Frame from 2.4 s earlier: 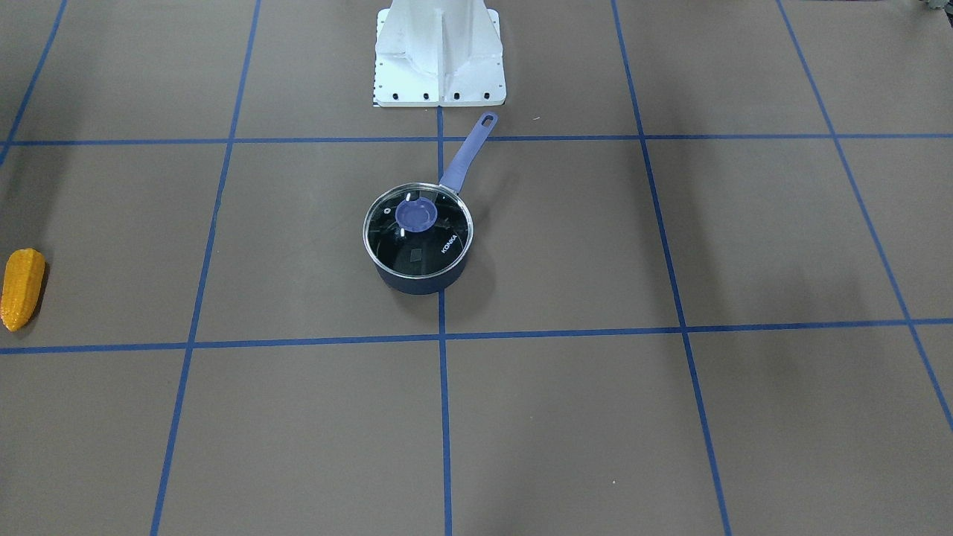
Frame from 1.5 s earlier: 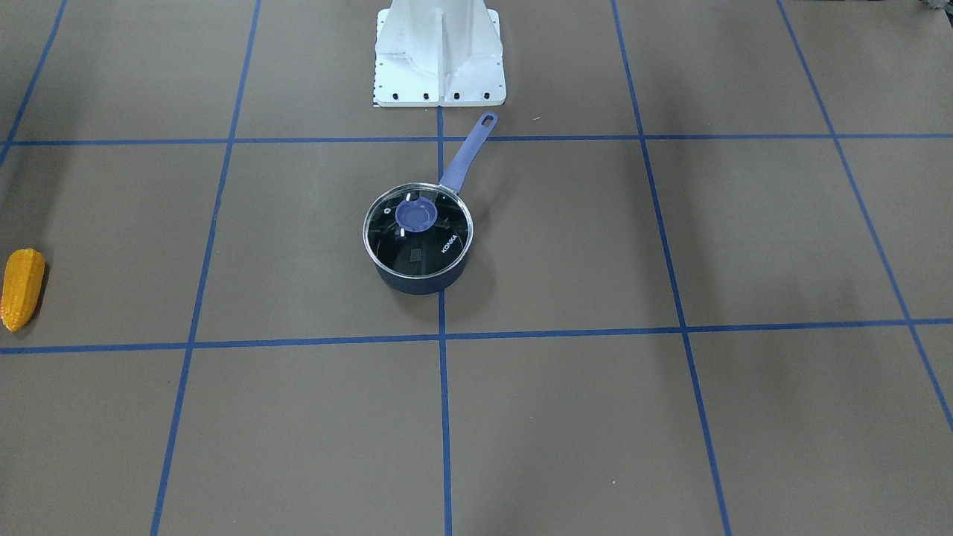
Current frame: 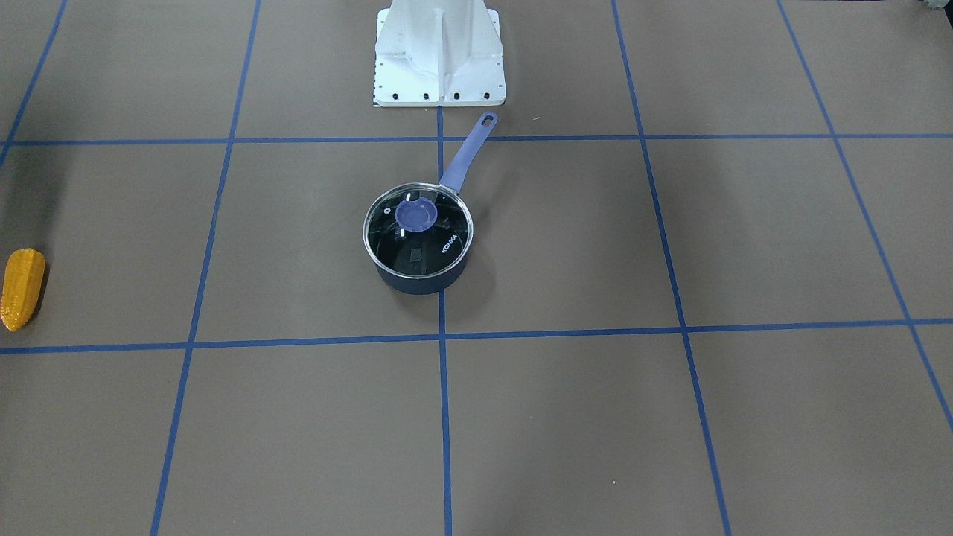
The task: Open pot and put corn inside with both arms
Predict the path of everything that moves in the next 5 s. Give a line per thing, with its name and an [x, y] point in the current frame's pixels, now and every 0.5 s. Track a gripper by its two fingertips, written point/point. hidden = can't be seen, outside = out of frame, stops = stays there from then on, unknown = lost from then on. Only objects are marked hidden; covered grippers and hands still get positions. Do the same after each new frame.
glass lid with blue knob: [418, 229] [418, 229] [418, 229] [418, 229] [418, 229] [418, 229] [418, 229] [418, 229] [462, 211] [506, 192] [559, 181]
robot's left gripper: outside [902, 214]/[835, 190] [696, 210]/[633, 200] [553, 180]/[492, 178] [466, 191]/[406, 198] [442, 200]/[385, 210] [438, 212]/[384, 222] [441, 217]/[391, 226] [437, 215]/[398, 221] [462, 192]/[422, 195] [610, 162]/[569, 159]

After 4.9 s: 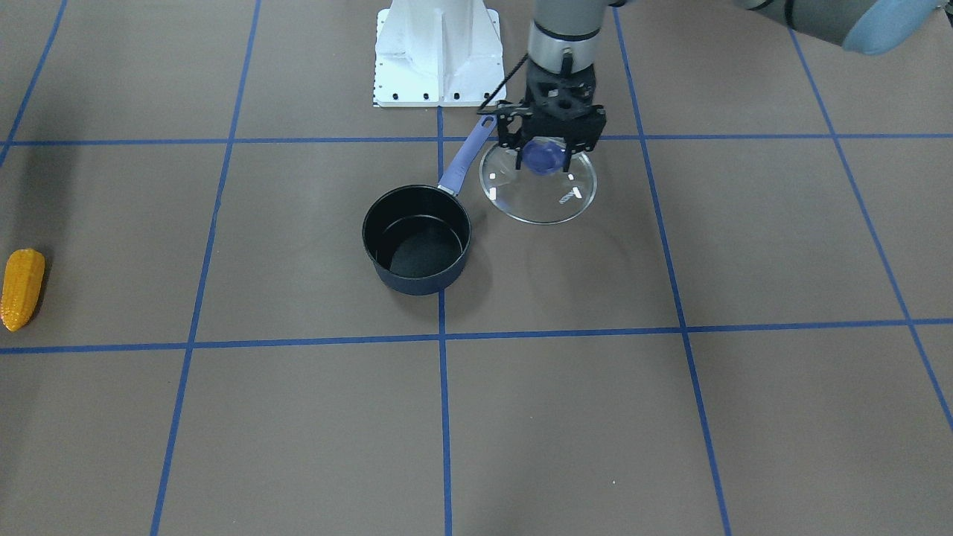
glass lid with blue knob: [539, 179] [612, 188] [684, 197] [755, 206] stops
robot's left gripper: [562, 170]/[521, 167] [716, 152]/[674, 145] [778, 186]/[741, 176] [779, 208]/[746, 196] [778, 213]/[745, 200] [785, 215]/[739, 197] [835, 219]/[784, 201] outside/[929, 199] outside outside outside
robot's right gripper: outside outside outside outside outside outside outside outside outside outside [36, 279]/outside

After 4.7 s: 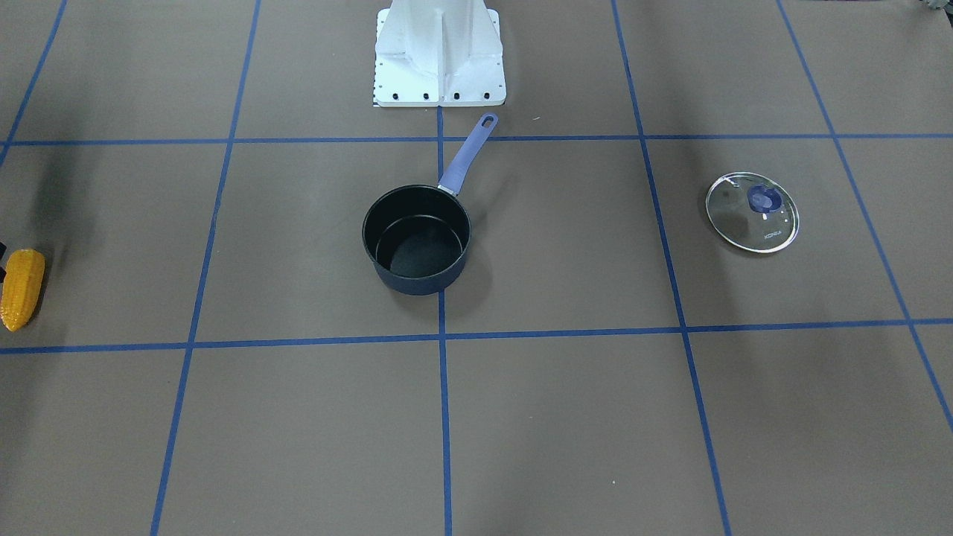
yellow corn cob: [22, 289] [25, 289] [27, 290] [34, 288] [82, 278] [172, 263] [257, 253] [341, 245] [411, 239] stops
robot's right gripper: [10, 273]/outside [47, 280]/outside [58, 280]/[14, 286] [58, 282]/[32, 287] [76, 271]/[48, 278] [179, 255]/[151, 259] [351, 229]/[324, 229] [419, 226]/[394, 223] [426, 235]/[403, 233] [428, 236]/[405, 234] [442, 237]/[393, 233]

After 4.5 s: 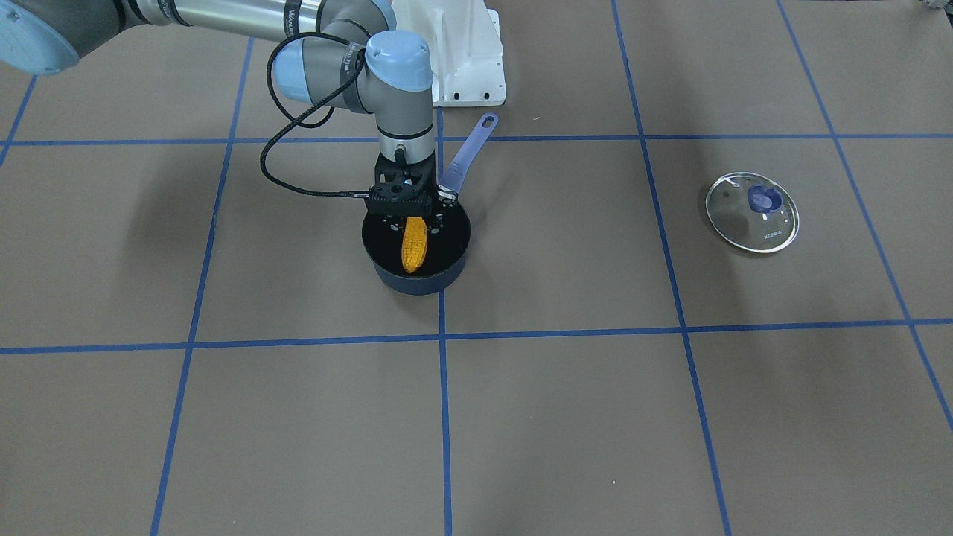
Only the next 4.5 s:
robot's right gripper: [428, 236]/[405, 234] [442, 237]/[394, 233] [426, 249]/[370, 244] [294, 287]/[227, 290] [55, 297]/outside outside outside stops

